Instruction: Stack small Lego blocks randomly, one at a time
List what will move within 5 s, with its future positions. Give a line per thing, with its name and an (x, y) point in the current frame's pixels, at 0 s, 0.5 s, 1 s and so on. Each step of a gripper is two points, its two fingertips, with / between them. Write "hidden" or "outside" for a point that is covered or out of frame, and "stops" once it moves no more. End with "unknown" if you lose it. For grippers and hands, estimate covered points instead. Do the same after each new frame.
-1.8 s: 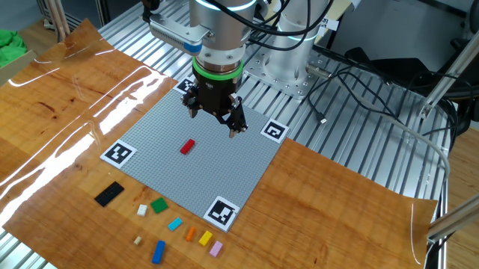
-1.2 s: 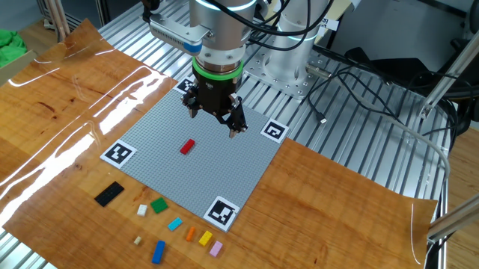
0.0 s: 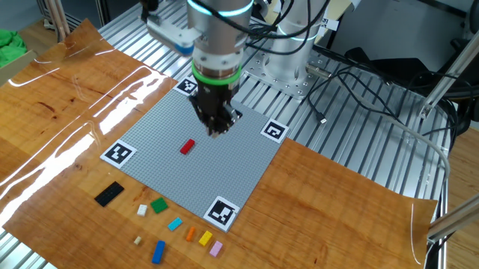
gripper: (215, 138)/(210, 134) (206, 143)/(206, 143) (200, 151)/(200, 151) (192, 164)/(186, 160) (182, 175)/(176, 170) (173, 182)/(167, 177) (171, 186)/(160, 176) (172, 186)/(160, 176) (171, 186)/(160, 177) (172, 187)/(160, 177) (169, 195)/(157, 185)

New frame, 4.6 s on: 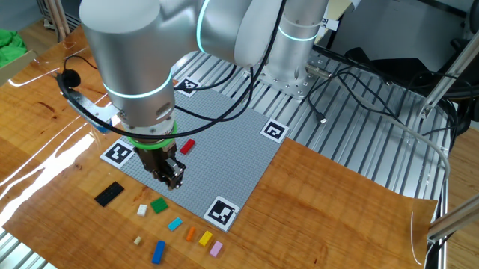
green Lego block: (159, 205) (159, 205) (159, 205) (159, 205) (159, 205) (159, 205) (157, 205) (158, 205) (163, 198) (169, 190) (170, 188)
gripper: (171, 187)/(160, 178) (168, 196)/(157, 186) (168, 200)/(158, 190) (165, 207)/(155, 197) (165, 209)/(155, 199) (165, 210)/(155, 200) (164, 209)/(154, 199) (163, 207)/(156, 200) (165, 204)/(157, 197) (173, 193)/(165, 187) (175, 190)/(167, 185)

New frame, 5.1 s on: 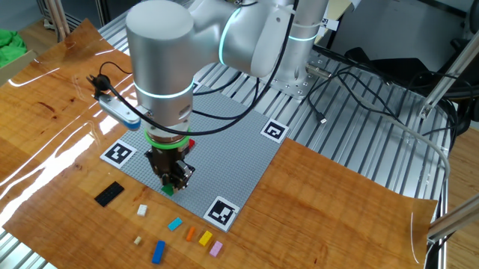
green Lego block: (170, 188) (170, 188) (170, 189) (169, 190) (169, 178) (173, 164) (174, 160) stops
gripper: (176, 190)/(167, 184) (175, 190)/(167, 185) (175, 191)/(167, 185) (175, 191)/(167, 185) (176, 173)/(168, 167) (179, 163)/(171, 157) (180, 161)/(172, 156) stops

